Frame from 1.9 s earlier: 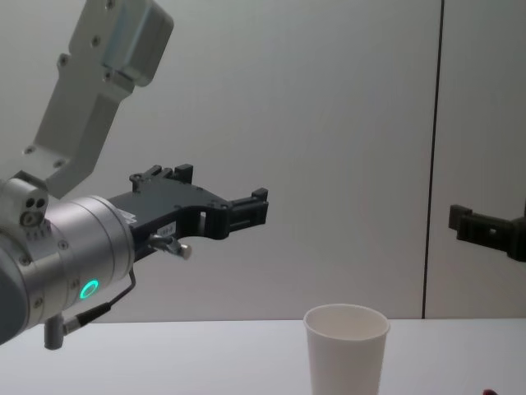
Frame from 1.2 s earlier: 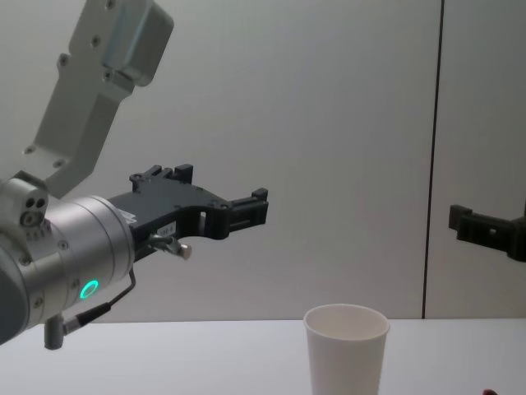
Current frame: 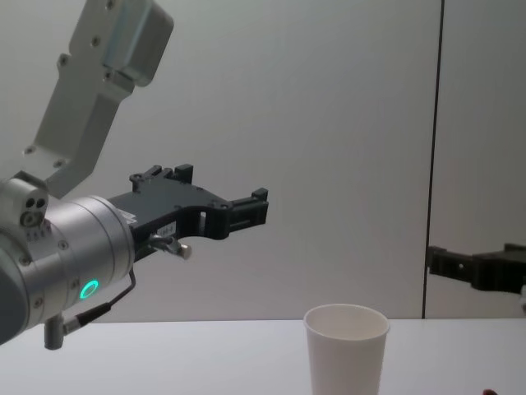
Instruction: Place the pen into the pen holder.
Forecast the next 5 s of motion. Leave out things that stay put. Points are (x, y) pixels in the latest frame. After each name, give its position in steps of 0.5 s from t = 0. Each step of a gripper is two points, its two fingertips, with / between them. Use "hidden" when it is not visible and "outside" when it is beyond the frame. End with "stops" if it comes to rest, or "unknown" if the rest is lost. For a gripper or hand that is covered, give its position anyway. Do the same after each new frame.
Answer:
black marker with red ends: (491, 393) (491, 393) (491, 393) (491, 393) hidden hidden hidden (491, 393) (493, 387) (495, 359) (473, 302)
right gripper: (433, 254)/(509, 252) (434, 280)/(510, 278) (445, 311)/(515, 310) (450, 333)/(518, 332) (451, 358)/(517, 355) (453, 383)/(517, 378) (456, 393)/(505, 393) (481, 393)/(501, 393) (479, 377)/(492, 375) (464, 329)/(478, 325) (439, 266)/(453, 262)

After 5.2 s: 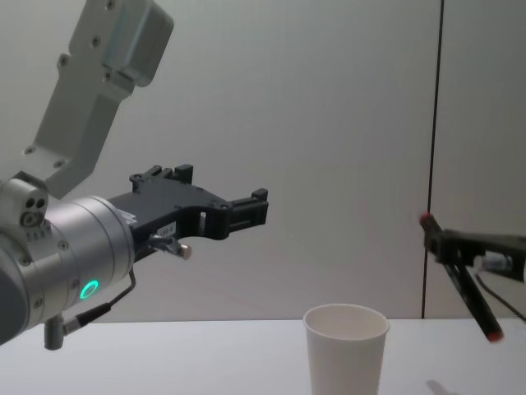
black marker with red ends: (461, 277) (421, 261) (380, 246) (339, 230) (329, 243) (326, 261) (325, 307) (328, 338) (341, 333) (326, 337) (337, 336)
right gripper: (427, 240)/(442, 236) (389, 224)/(405, 220) (350, 207)/(367, 203) (311, 190)/(330, 187) (302, 206)/(320, 202) (299, 216)/(318, 213) (299, 224)/(326, 218) (293, 226)/(343, 216) (303, 215)/(365, 207) (350, 185)/(416, 184) (407, 176)/(478, 180)

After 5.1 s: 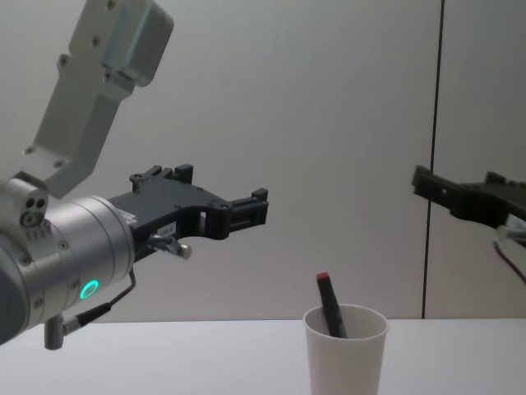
left gripper: (186, 170)/(261, 193) (186, 170)/(261, 193) (185, 171)/(260, 195) (184, 180)/(258, 203) (176, 222)/(249, 237) (164, 277)/(237, 281) (161, 318)/(233, 321) outside outside outside outside
right gripper: (418, 174)/(491, 179) (461, 202)/(524, 208) (474, 214)/(524, 221) (485, 225)/(524, 231) stops

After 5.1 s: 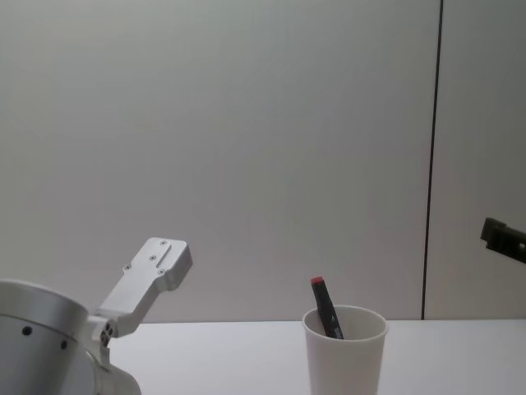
black retractable pen: hidden hidden hidden hidden hidden hidden (168, 345) (179, 288) (200, 235) (228, 218) (253, 210)
left gripper: outside outside outside outside outside outside (178, 329)/(191, 334) (179, 270)/(196, 275) (196, 216)/(214, 221) (225, 200)/(242, 206) (249, 193)/(265, 199)

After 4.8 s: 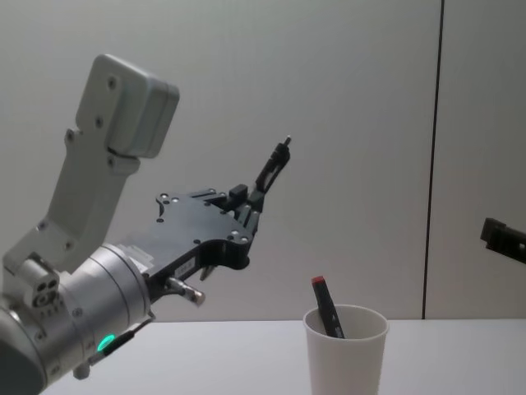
black retractable pen: (246, 207) (258, 212) (261, 214) stops
left gripper: (242, 190)/(259, 197) (253, 195)/(270, 201) (257, 196)/(273, 203) stops
right gripper: (487, 227)/(524, 233) (484, 228)/(524, 234) (457, 219)/(501, 228) (415, 204)/(459, 218) (375, 188)/(419, 208) (345, 171)/(383, 197) (314, 153)/(347, 186) (297, 153)/(329, 184) (285, 156)/(317, 184) (276, 160)/(305, 184) (277, 165)/(292, 176)

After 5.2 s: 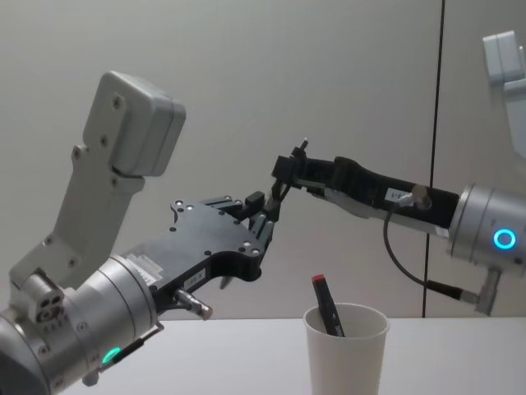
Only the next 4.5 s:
black retractable pen: (265, 213) (265, 210) (264, 204) (264, 201) (274, 197) (311, 184) (348, 192) (385, 200) (392, 215) (346, 332)
left gripper: (260, 197)/(275, 204) (260, 193)/(275, 201) (252, 191)/(288, 210) (240, 185)/(300, 218) (235, 182)/(305, 221) stops
right gripper: (277, 167)/(286, 173) (279, 163)/(286, 169) (281, 156)/(288, 162) (282, 152)/(289, 159) (290, 147)/(298, 154) (324, 137)/(332, 142) (353, 148)/(363, 152) (383, 160)/(394, 162) (385, 177)/(399, 176) (364, 192)/(394, 186)

